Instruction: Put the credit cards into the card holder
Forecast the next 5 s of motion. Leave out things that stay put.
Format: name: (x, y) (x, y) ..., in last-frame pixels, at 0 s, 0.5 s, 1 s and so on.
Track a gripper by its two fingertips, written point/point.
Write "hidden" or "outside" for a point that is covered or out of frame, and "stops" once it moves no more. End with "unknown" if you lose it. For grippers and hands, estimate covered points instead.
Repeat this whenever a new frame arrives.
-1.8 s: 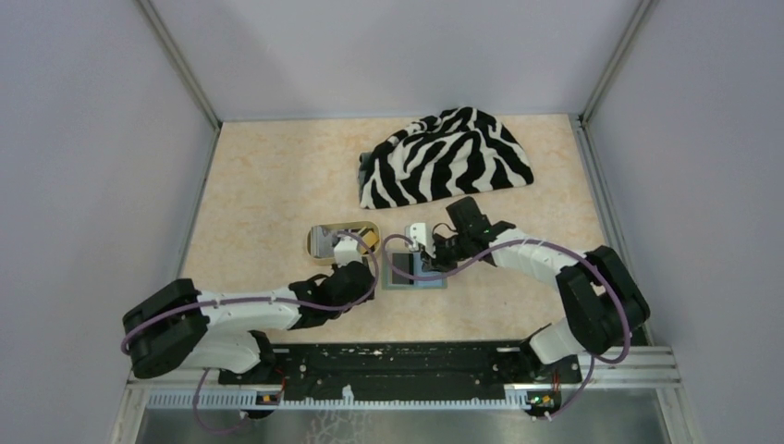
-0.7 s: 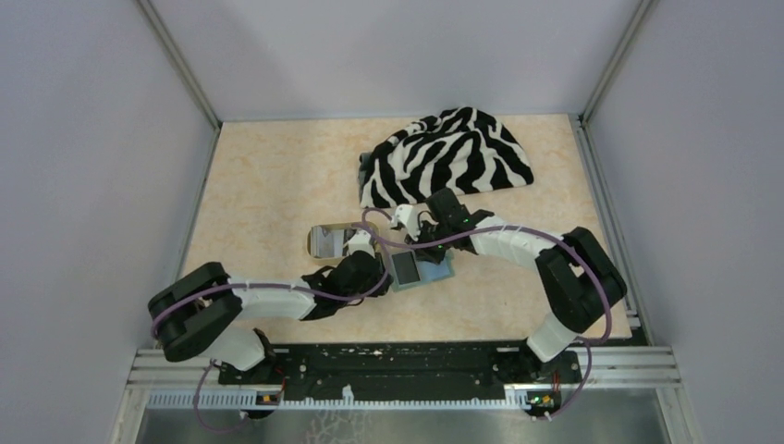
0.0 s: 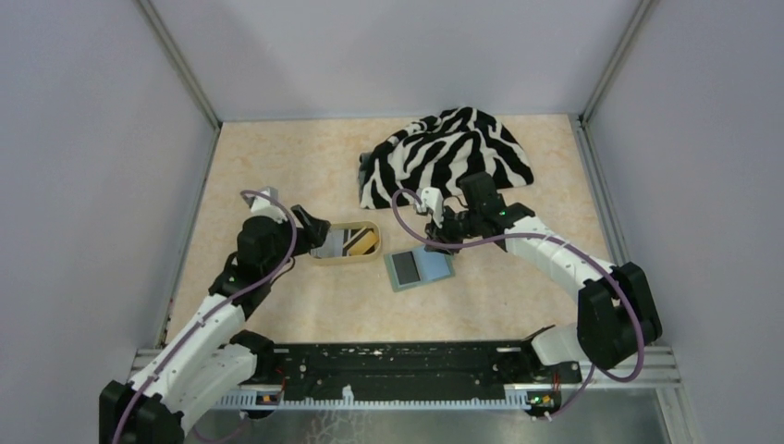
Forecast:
silver card with black stripe: (330, 242) (330, 242) (330, 242) (328, 242) (326, 242) (323, 241) (319, 240) (318, 234) (320, 227) (352, 243) (377, 243)
robot's left gripper: (305, 229)/(327, 222) (306, 242)/(320, 238) (312, 242)/(325, 239) (315, 241)/(326, 237) (314, 234)/(321, 231) (313, 235)/(317, 233) (309, 236)/(309, 236) (295, 231)/(295, 231) (319, 227)/(319, 227) (351, 241)/(351, 241) (376, 240)/(376, 240)
robot's right gripper: (425, 247)/(427, 241) (426, 249)/(427, 243) (427, 252)/(428, 246) (427, 252)/(428, 246) (427, 252)/(428, 246) (427, 252)/(429, 245) (427, 252)/(429, 245) (427, 252)/(428, 246) (420, 258)/(421, 250) (403, 262)/(403, 247) (393, 264)/(392, 250)

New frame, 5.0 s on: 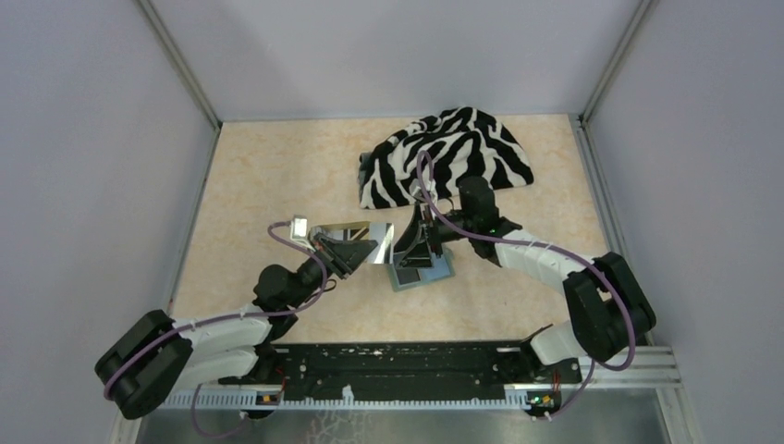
silver card with black stripe: (377, 243) (382, 243) (387, 243) (391, 250) (395, 269) (394, 272) (393, 274) stops
robot's left gripper: (376, 240)/(376, 240) (382, 236)/(382, 236) (384, 237)/(387, 241) (370, 225)/(381, 238) (375, 251)/(381, 260) (377, 253)/(380, 261) (378, 255)/(381, 263) (382, 264)/(383, 268) (382, 266)/(383, 270) stops
robot's right gripper: (394, 265)/(392, 250) (390, 257)/(390, 251) (390, 257)/(390, 257) (395, 273)/(395, 273) (399, 281)/(399, 281) (397, 286)/(397, 286) (397, 286)/(397, 286) (397, 286)/(397, 286) (397, 286)/(397, 286) (397, 287)/(397, 287) (401, 288)/(398, 275)

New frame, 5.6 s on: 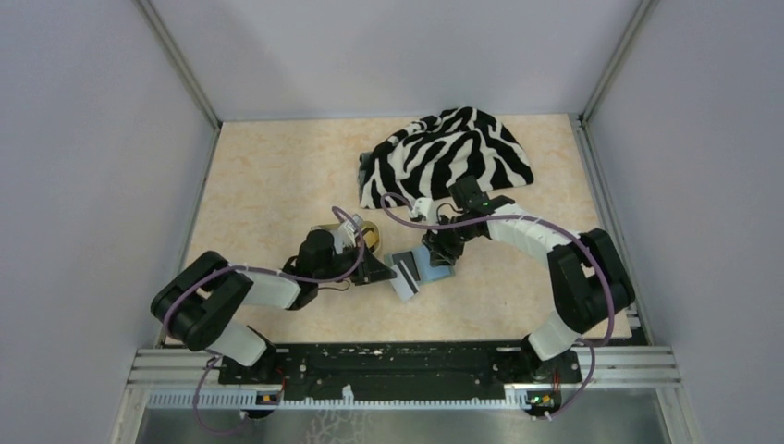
silver card with black stripe: (404, 281) (407, 271) (410, 267) (410, 267) (411, 267) (413, 266) (418, 266) stops
robot's left gripper: (396, 274)/(396, 274) (405, 261)/(405, 261) (403, 262)/(403, 262) (401, 262)/(401, 262) (403, 258)/(403, 258) (404, 258)/(404, 258) (410, 259)/(410, 259) stops

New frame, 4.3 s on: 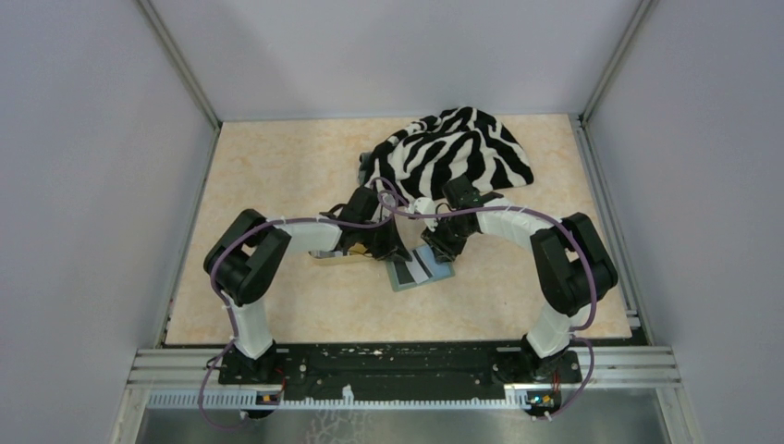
robot's left gripper: (410, 259)/(410, 259) (413, 259)/(413, 259) (415, 257)/(415, 257) (415, 257)/(417, 256) (415, 257)/(417, 256) (415, 257)/(418, 255) (415, 256)/(419, 255) (410, 254)/(416, 252) (392, 235)/(400, 236) (354, 256)/(368, 261) (369, 278)/(378, 277)
robot's right gripper: (437, 262)/(440, 255) (436, 262)/(439, 255) (435, 261)/(438, 254) (412, 272)/(412, 270) (405, 266)/(405, 265) (410, 265)/(410, 264) (419, 266)/(419, 265) (418, 269)/(418, 268) (427, 243)/(430, 228) (429, 255)/(434, 247) (429, 264)/(435, 257)

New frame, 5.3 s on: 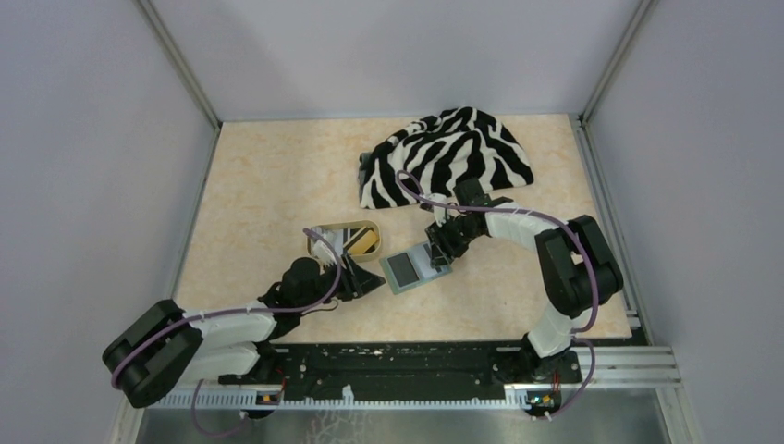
silver card with black stripe: (428, 262) (428, 262) (428, 262) (428, 262) (428, 262) (428, 262) (428, 262) (427, 262) (423, 262) (417, 262) (407, 266)
robot's left gripper: (375, 281)/(384, 279) (380, 282)/(389, 279) (381, 282)/(390, 279) (383, 281)/(391, 279) (382, 276)/(389, 274) (411, 263)/(414, 263) (418, 262)/(419, 262) (418, 262)/(418, 262) (415, 265)/(420, 264) (404, 263)/(415, 261) (371, 260)/(383, 258)
robot's right gripper: (431, 265)/(438, 259) (431, 265)/(438, 258) (428, 266)/(435, 260) (424, 266)/(430, 263) (431, 261)/(439, 256) (431, 261)/(439, 257) (432, 260)/(439, 257) (430, 260)/(437, 257) (426, 258)/(430, 257) (419, 263)/(423, 263) (402, 278)/(405, 278)

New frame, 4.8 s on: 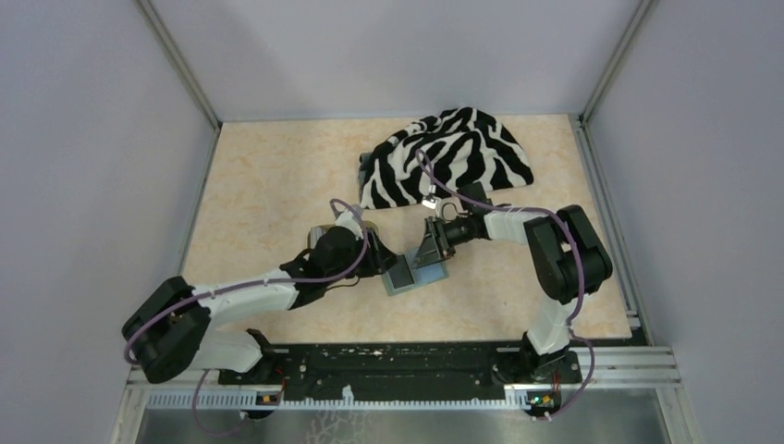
silver card with black stripe: (414, 261) (398, 271) stops
robot's left gripper: (388, 259)/(399, 257) (361, 264)/(374, 262) (321, 239)/(349, 238) (310, 238)/(328, 233) (307, 239)/(325, 234) (312, 243)/(327, 238) (318, 243)/(330, 239) (315, 239)/(325, 236) (313, 239)/(321, 236) (312, 238)/(317, 235) (311, 240)/(311, 240)
robot's right gripper: (411, 266)/(414, 266) (404, 278)/(408, 276) (410, 241)/(413, 232) stops

